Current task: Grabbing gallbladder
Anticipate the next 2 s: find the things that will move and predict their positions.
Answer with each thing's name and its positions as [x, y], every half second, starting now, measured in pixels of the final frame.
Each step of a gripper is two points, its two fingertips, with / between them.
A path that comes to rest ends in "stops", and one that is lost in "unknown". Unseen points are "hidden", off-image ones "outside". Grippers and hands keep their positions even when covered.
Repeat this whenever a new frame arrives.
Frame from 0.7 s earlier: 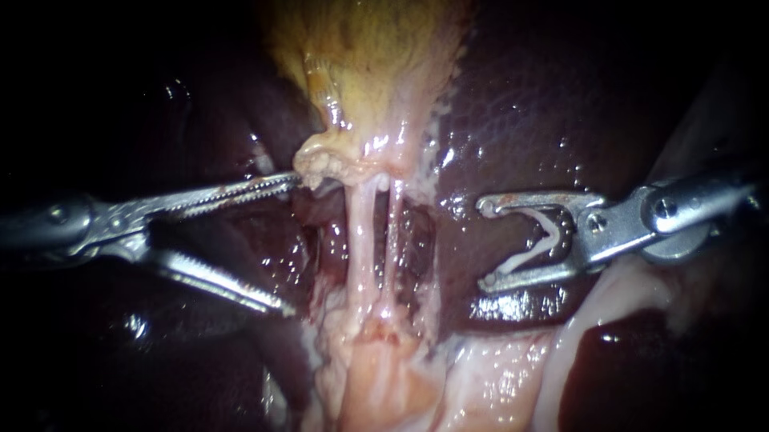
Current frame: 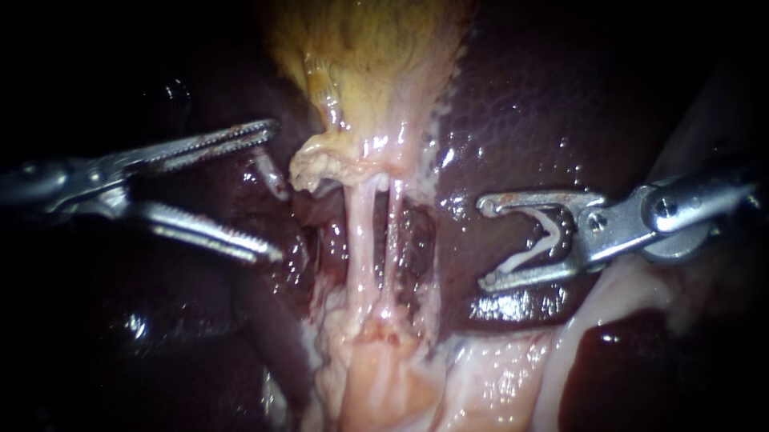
yellow gallbladder: [371, 82] [371, 82] [371, 80] [366, 74] [358, 66]
left gripper: [276, 126]/[281, 256] [335, 126]/[340, 203] [336, 140]/[338, 168] [315, 128]/[316, 138] [287, 106]/[289, 116]

